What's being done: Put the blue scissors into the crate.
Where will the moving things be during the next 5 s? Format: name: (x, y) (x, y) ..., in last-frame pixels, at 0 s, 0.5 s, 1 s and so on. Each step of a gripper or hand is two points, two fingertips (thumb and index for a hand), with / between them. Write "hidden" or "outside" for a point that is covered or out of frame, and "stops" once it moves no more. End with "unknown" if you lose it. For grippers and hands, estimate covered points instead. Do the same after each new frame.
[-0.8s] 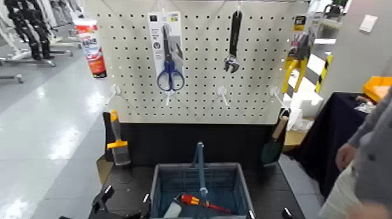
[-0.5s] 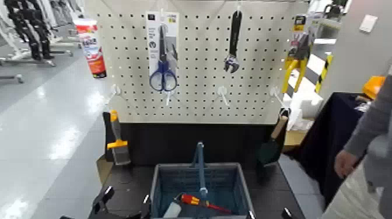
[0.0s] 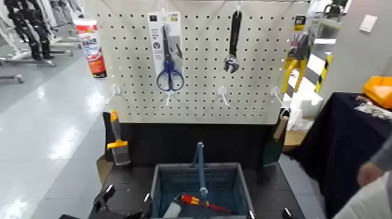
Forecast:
blue scissors on white card: (167, 52) (166, 52) (164, 51) (164, 51) (165, 51) (166, 51) (166, 51) (165, 51) (166, 48) (166, 44) (166, 40)
human hand on the left: (364, 183)/(359, 185) (373, 194)/(369, 196) (382, 205)/(378, 206) (383, 207)/(379, 209) (382, 207)/(378, 209) (380, 208)/(376, 210) (377, 210)/(372, 212) (373, 212)/(368, 213) (372, 213)/(366, 214) stops
robot's left gripper: (114, 190)/(150, 198) (111, 173)/(145, 181) (124, 143)/(153, 154) (132, 114)/(159, 127) (136, 89)/(161, 104) (139, 67)/(161, 85) (147, 52)/(168, 71) (161, 49)/(171, 59) (167, 51)/(168, 52) (166, 50)/(167, 51) (166, 44)/(166, 45)
robot's right gripper: (250, 217)/(285, 213) (250, 216)/(285, 212) (248, 213)/(283, 209) (246, 209)/(281, 205) (244, 205)/(278, 201) (242, 203)/(276, 198) (239, 200)/(273, 196) stops

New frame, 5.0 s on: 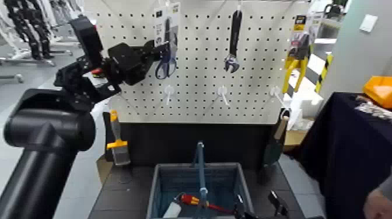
blue scissors on white card: (166, 40) (169, 31) (176, 28) (181, 56) (179, 110) (179, 139) (179, 162) (182, 178) (189, 187) (199, 197) (207, 205)
human hand on the left: (371, 215)/(365, 217) (372, 215)/(367, 217) (373, 215)/(368, 217) (374, 215)/(369, 217) (373, 214)/(368, 217) (374, 214)/(369, 217) (376, 215)/(371, 217) (379, 215)/(374, 217) (382, 216)/(378, 218) (383, 216)/(379, 218) outside
robot's left gripper: (166, 44)/(166, 45) (167, 28)/(167, 29) (175, 27)/(176, 27) (182, 57)/(183, 57) (178, 112)/(179, 112) (178, 159)/(178, 159) (180, 173)/(180, 173) (180, 176)/(182, 177) (172, 169)/(186, 180) (154, 162)/(180, 177) (121, 190)/(157, 197)
robot's right gripper: (238, 201)/(271, 196) (237, 202)/(270, 197) (237, 202)/(270, 197) (238, 204)/(271, 199) (239, 206)/(271, 201) (239, 207)/(271, 202) (238, 207)/(270, 202) (238, 207)/(270, 202) (238, 207)/(270, 202) (239, 208)/(270, 203) (244, 212)/(278, 206)

